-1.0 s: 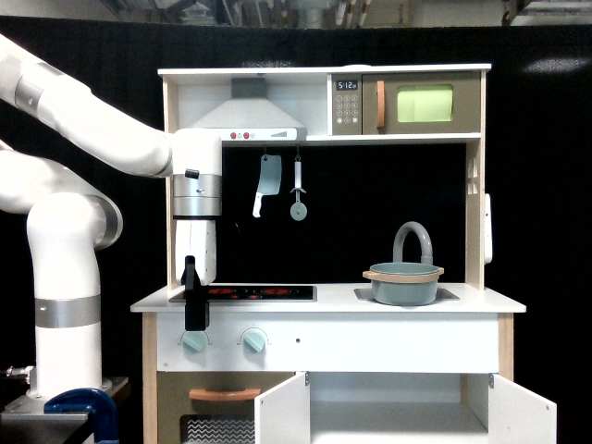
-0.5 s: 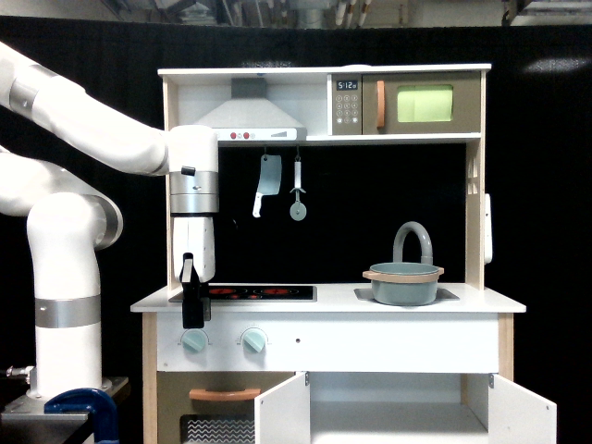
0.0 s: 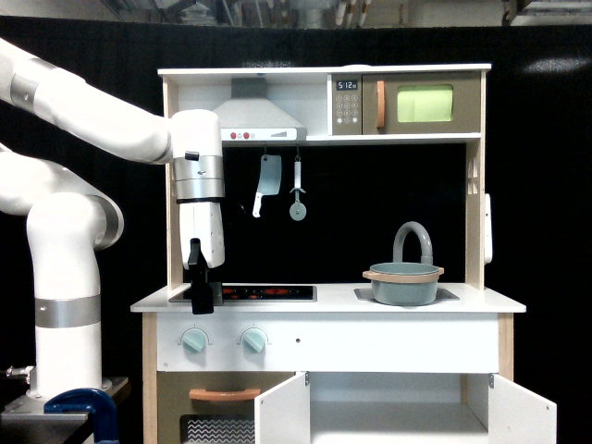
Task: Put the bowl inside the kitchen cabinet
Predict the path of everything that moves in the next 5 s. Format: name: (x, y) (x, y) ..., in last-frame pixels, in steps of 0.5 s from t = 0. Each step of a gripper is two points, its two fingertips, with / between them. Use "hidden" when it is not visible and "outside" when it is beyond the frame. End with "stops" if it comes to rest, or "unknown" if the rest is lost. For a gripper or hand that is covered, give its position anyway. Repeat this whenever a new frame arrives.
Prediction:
gripper: (216, 302)/(204, 311) (256, 298)/(251, 306) (305, 285)/(306, 295) (341, 268)/(348, 282) (363, 247)/(372, 267) (375, 236)/(384, 261) (384, 242)/(392, 271) (393, 242)/(399, 275) (395, 248)/(409, 280) (397, 253)/(417, 284) (401, 254)/(422, 285)

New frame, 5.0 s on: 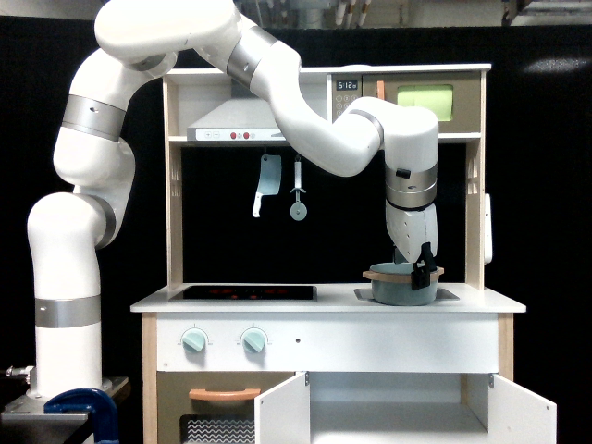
gray-green bowl with tan handles: (404, 283) (404, 283) (390, 278) (391, 271) (377, 265) (344, 324) (344, 399) (383, 419) (392, 421) (393, 415) (389, 424)
gripper: (401, 254)/(422, 285) (407, 274)/(413, 283) (409, 283)/(409, 283) (408, 274)/(408, 274) (393, 277)/(393, 277) (367, 329)/(367, 329) (370, 401)/(370, 401) (398, 432)/(398, 432) (411, 435)/(411, 435) (404, 411)/(420, 442) (400, 401)/(422, 442)

